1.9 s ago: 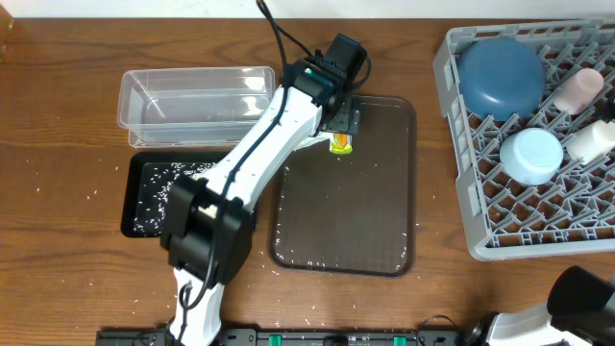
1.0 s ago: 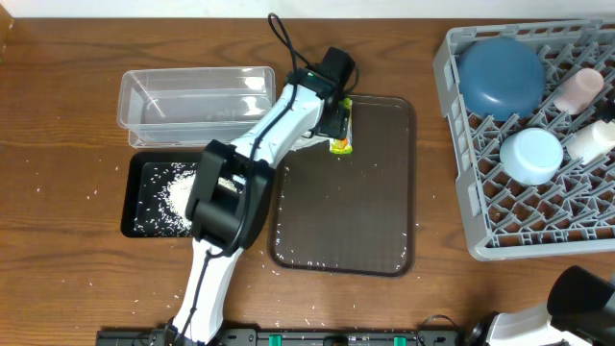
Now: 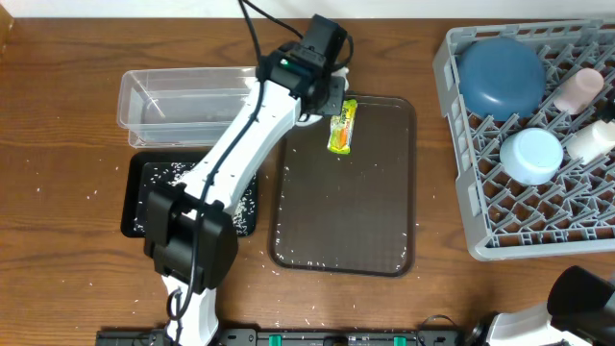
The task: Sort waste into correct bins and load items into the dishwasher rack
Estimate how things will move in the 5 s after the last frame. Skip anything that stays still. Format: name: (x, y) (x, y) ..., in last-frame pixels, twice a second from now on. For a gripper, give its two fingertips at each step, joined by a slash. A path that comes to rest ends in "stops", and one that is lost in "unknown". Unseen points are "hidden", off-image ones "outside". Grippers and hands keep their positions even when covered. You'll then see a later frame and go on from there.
crumpled white napkin: (319, 98) (237, 85) (197, 88) (199, 93) (204, 99) stops
yellow snack wrapper: (342, 126) (342, 126) (342, 126) (342, 126) (342, 126) (342, 126) (342, 126) (342, 124) (342, 122) (280, 67) (238, 60)
left gripper: (312, 99)/(322, 102) (234, 81)/(243, 84) (194, 85)/(204, 88) (191, 91)/(209, 88) (184, 100)/(221, 81) (263, 97)/(306, 100) (312, 115)/(344, 125) (322, 117)/(344, 124) (333, 120)/(343, 122) (270, 69)/(278, 69) (228, 67)/(235, 64)

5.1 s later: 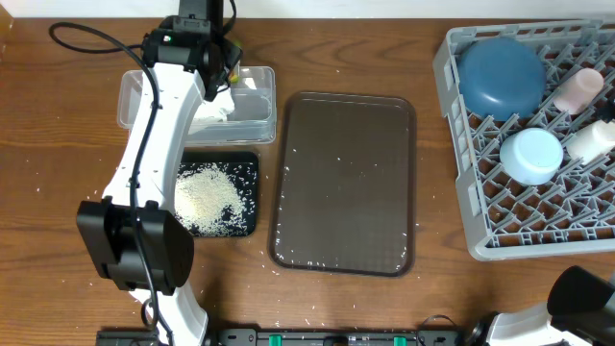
crumpled white napkin: (204, 99) (204, 99) (204, 99) (204, 99) (204, 99) (199, 99) (189, 101) (180, 102) (178, 102) (177, 103) (170, 105)
yellow snack wrapper: (232, 62) (250, 60) stops
clear plastic bin: (197, 106) (197, 106) (197, 106) (197, 106) (197, 106) (194, 106) (185, 107) (175, 109) (174, 109) (173, 109) (166, 111)
left gripper: (221, 69)/(229, 66) (200, 82)/(234, 56) (198, 52)/(236, 35) (209, 37)/(251, 29) (246, 51)/(289, 55) (264, 66)/(305, 74) (251, 66)/(290, 74) (254, 60)/(293, 65) (249, 60)/(288, 71) (245, 61)/(282, 77) (237, 63)/(273, 81)

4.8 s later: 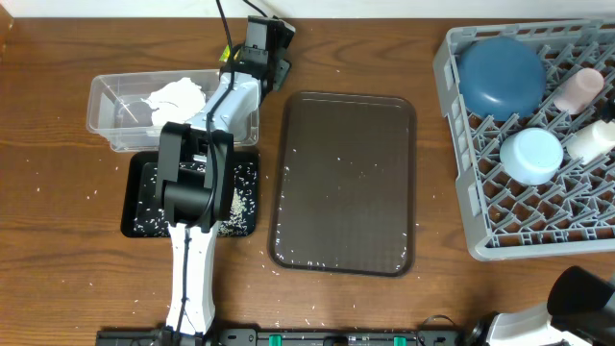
crumpled white napkin: (176, 103) (161, 108) (155, 110) stops
yellow snack wrapper: (249, 60) (250, 61) (249, 61) (248, 61) (247, 62) (247, 61) (254, 58) hidden (183, 94) (185, 100) (190, 111)
clear plastic bin: (172, 110) (156, 114) (150, 116) stops
left gripper: (242, 62)/(279, 81) (228, 64)/(264, 81) (231, 65)/(268, 78) (245, 63)/(284, 73) (243, 60)/(283, 67) (247, 60)/(276, 66) (256, 61)/(268, 64) (247, 49)/(255, 51) (197, 78)/(204, 77) (179, 98)/(194, 91) (188, 103)/(216, 89)

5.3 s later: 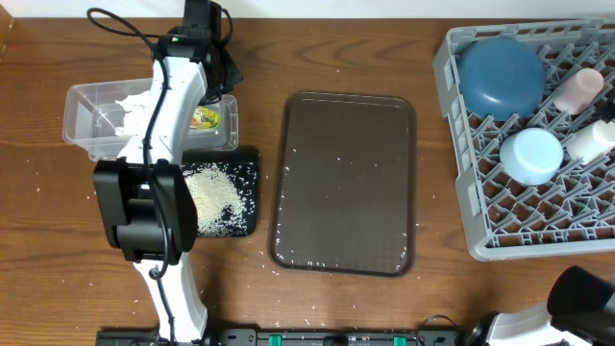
crumpled white napkin: (150, 112) (151, 112) (153, 112) (163, 113) (200, 113) stops
yellow snack wrapper: (193, 117) (195, 118) (197, 119) (208, 121) (247, 125) stops
clear plastic bin: (150, 116) (151, 116) (152, 116) (162, 117) (200, 118) stops
left gripper: (194, 107)/(229, 87) (196, 110)/(229, 92) (198, 114)/(229, 97) (207, 118)/(239, 102) (245, 124)/(277, 109) (229, 125)/(262, 110) (194, 156)/(238, 137) (162, 230)/(215, 222) (148, 274)/(208, 272) (171, 251)/(232, 262) (204, 205)/(259, 230)

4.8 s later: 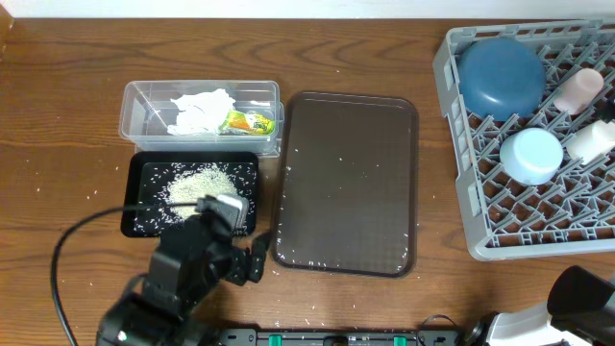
left gripper: (210, 200)/(269, 234) (193, 213)/(245, 224) (190, 193)/(239, 200) stops
right gripper: outside outside outside outside outside outside outside outside (522, 196)/(541, 146) (486, 196)/(524, 167) (448, 196)/(505, 186)

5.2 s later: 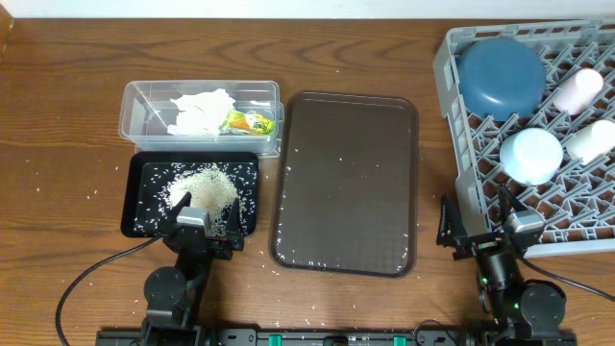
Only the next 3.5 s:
right gripper: (444, 195)/(501, 185) (454, 192)/(507, 191) (456, 194)/(509, 196) stops

